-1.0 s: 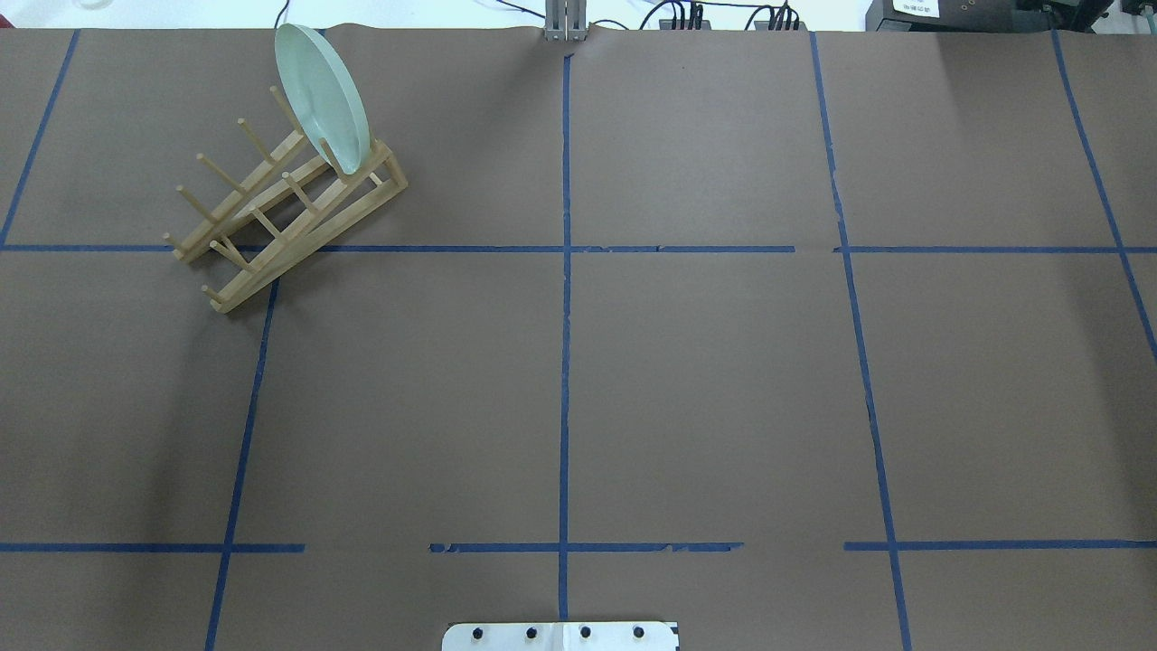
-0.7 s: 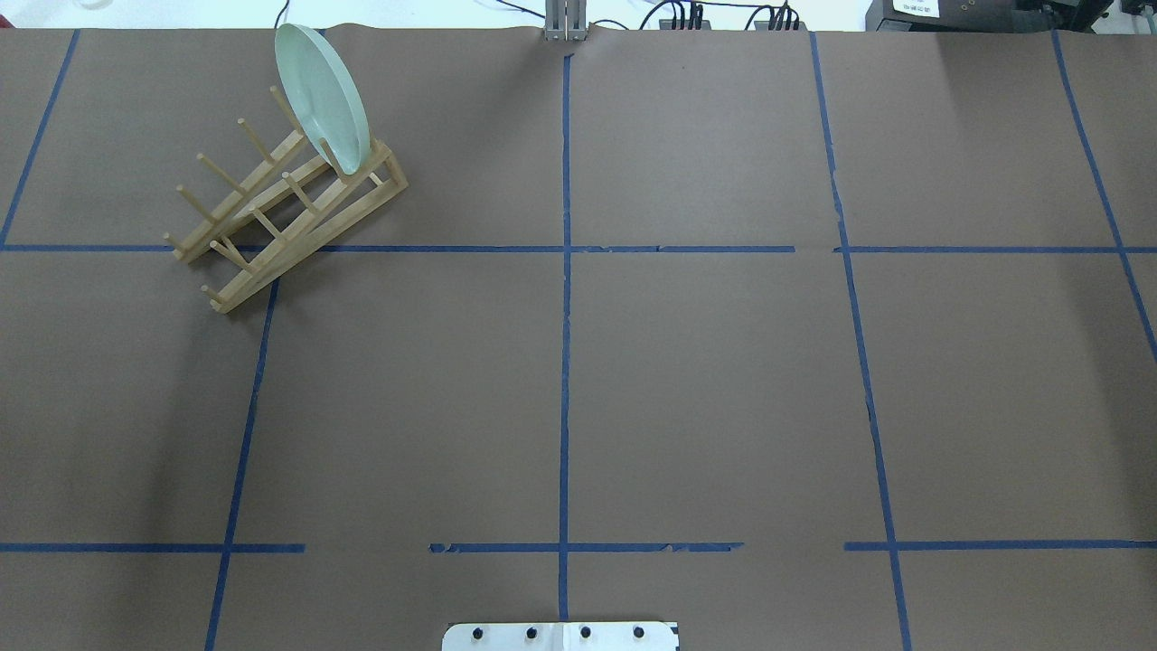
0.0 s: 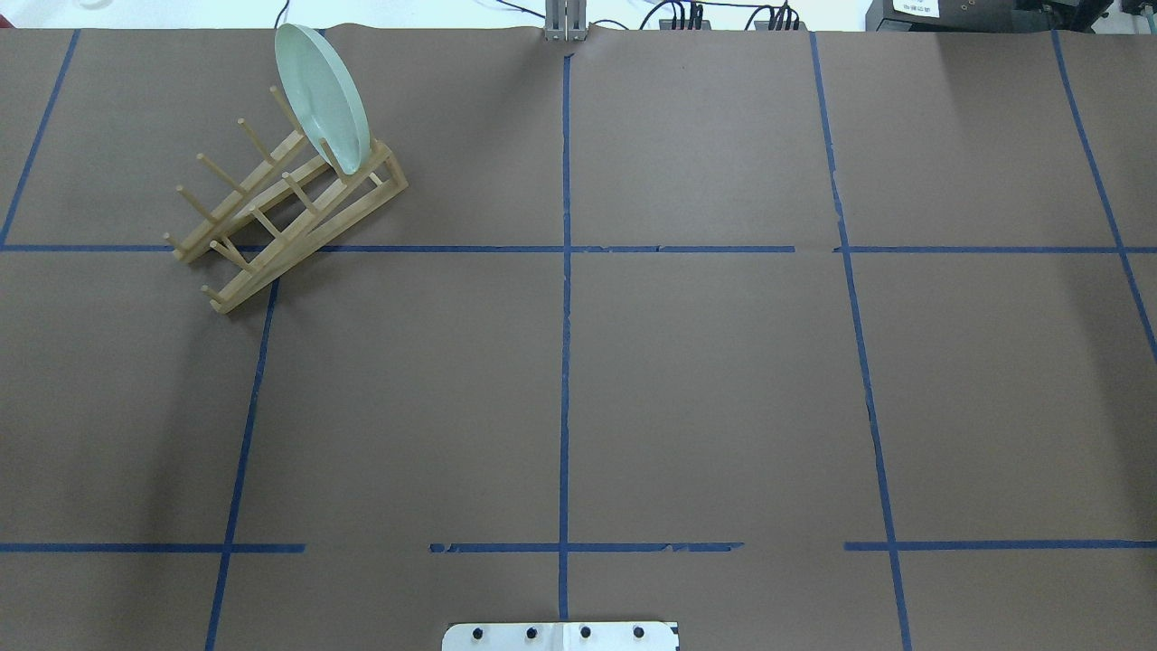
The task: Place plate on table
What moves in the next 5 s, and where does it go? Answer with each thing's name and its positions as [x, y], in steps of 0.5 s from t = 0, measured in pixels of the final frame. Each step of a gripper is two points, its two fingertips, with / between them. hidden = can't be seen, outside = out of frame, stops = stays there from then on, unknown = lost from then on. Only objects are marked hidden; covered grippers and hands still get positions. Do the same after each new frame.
pale green plate: [322, 98] [322, 98] [322, 98] [322, 98] [322, 98] [322, 98] [325, 90] [333, 91] [362, 166] [391, 241] [408, 313]
wooden dish rack: [289, 206] [289, 206] [289, 206] [289, 206] [289, 206] [289, 206] [293, 199] [298, 184] stops
black robot gripper: outside outside outside [219, 40]/[211, 31] [269, 54]/[261, 45] [297, 46]/[286, 38] [318, 28]/[301, 24] [332, 30]/[313, 32] [359, 114]/[343, 110] [385, 198]/[374, 187] [417, 276]/[408, 262]

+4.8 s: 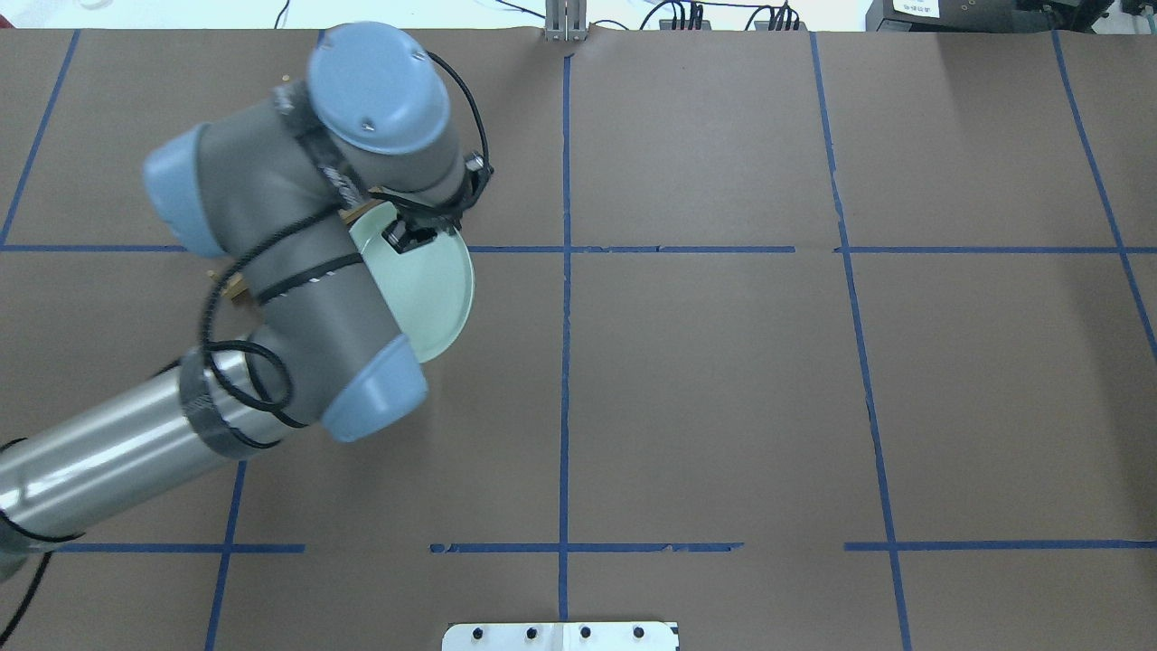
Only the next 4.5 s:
pale green plate: [407, 282] [410, 349] [412, 411] stops
black robot gripper: [400, 244]/[390, 230] [438, 313]/[429, 301] [473, 366]/[463, 355] [466, 253]/[448, 239] [295, 127]/[220, 129] outside outside outside outside outside

